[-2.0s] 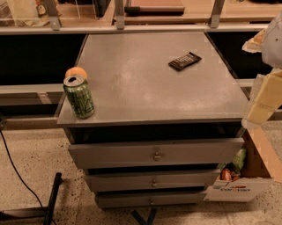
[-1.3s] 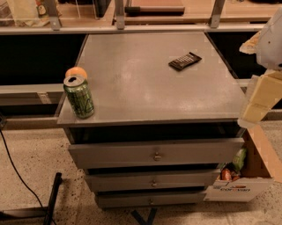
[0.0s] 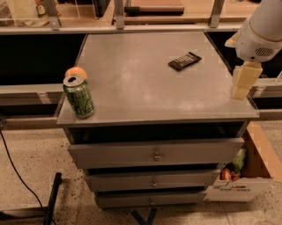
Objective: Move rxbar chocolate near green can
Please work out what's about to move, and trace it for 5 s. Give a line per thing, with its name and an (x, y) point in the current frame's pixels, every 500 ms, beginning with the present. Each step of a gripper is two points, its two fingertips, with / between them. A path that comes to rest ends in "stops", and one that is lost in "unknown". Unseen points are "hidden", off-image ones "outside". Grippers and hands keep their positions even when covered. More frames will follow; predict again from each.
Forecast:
robot gripper with yellow fingers: (236, 99)/(226, 45) (235, 99)/(223, 46) (234, 98)/(219, 47) (224, 95)/(204, 46) (213, 94)/(191, 48) (209, 92)/(186, 49) (205, 91)/(182, 51) (205, 86)/(180, 49) (208, 79)/(182, 45) (208, 76)/(182, 41) (207, 74)/(180, 40)

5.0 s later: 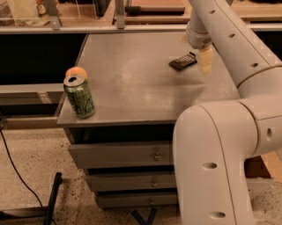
robot gripper with yellow fingers: (207, 74)/(180, 40) (207, 76)/(179, 44) (207, 77)/(178, 45) (205, 75)/(176, 43) (206, 73)/(175, 42) (207, 70)/(174, 41) (208, 69)/(174, 40) (210, 69)/(174, 39) (210, 70)/(174, 39) (209, 69)/(172, 40) (208, 67)/(170, 41)

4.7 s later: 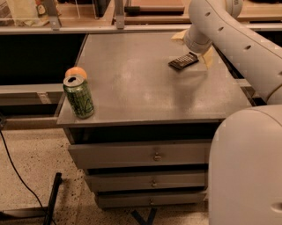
robot gripper with yellow fingers: (208, 69)/(171, 40) (208, 66)/(169, 41) (210, 62)/(168, 40) (212, 58)/(171, 37) (212, 57)/(171, 38) (211, 58)/(170, 40) (210, 59)/(169, 42) (207, 62)/(167, 48) (207, 64)/(168, 54) (205, 63)/(178, 57) (202, 62)/(182, 58)

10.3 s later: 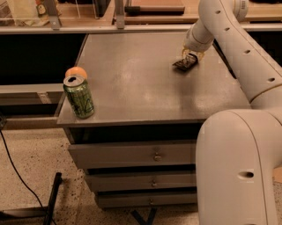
black chocolate rxbar: (186, 62) (169, 55) (165, 56) (166, 59) stops
robot gripper with yellow fingers: (199, 61)/(183, 58) (183, 47)/(175, 45) (182, 39)/(168, 38) (182, 36)/(163, 34) (175, 39)/(166, 38) (174, 44)/(169, 43) (178, 48)/(169, 47) (191, 48)/(156, 46) (196, 49)/(149, 46) (193, 53)/(148, 53) (191, 56)/(149, 60)

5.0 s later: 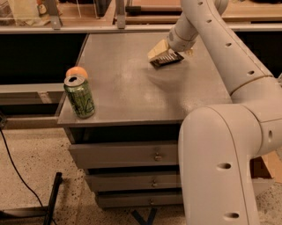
black chocolate rxbar: (166, 59) (166, 59) (167, 59) (166, 58) (165, 58) (166, 55) (168, 49) (167, 48) (163, 56) (153, 63) (141, 70)
robot gripper with yellow fingers: (191, 56)/(149, 60) (188, 57)/(148, 62) (185, 59)/(149, 65) (182, 58)/(152, 64) (179, 57)/(155, 63) (178, 55)/(157, 60) (180, 50)/(160, 54) (180, 49)/(160, 52) (175, 57)/(156, 60) (164, 63)/(147, 68) (152, 69)/(136, 74)

